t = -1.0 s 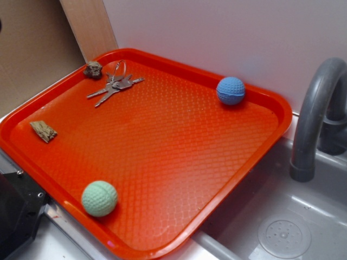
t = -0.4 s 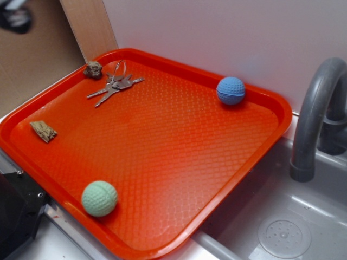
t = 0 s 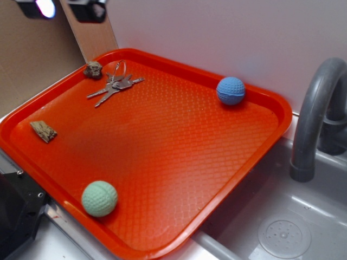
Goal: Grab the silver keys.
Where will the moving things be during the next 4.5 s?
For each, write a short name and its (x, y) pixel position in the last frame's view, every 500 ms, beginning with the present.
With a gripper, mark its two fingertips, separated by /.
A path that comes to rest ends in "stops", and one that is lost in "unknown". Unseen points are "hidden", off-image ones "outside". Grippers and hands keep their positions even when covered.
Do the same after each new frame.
silver keys on a ring: (117, 84) (117, 84) (117, 84) (117, 84) (117, 84) (116, 85) (113, 87) (112, 91) (88, 49) (81, 28)
robot's right gripper: (48, 16)/(87, 19) (73, 41)/(114, 35) (76, 45)/(112, 37) (80, 62)/(115, 57) (105, 63)/(139, 57) (115, 71)/(148, 65) (121, 81)/(141, 79) (123, 84)/(132, 85) (92, 30)/(99, 32) outside

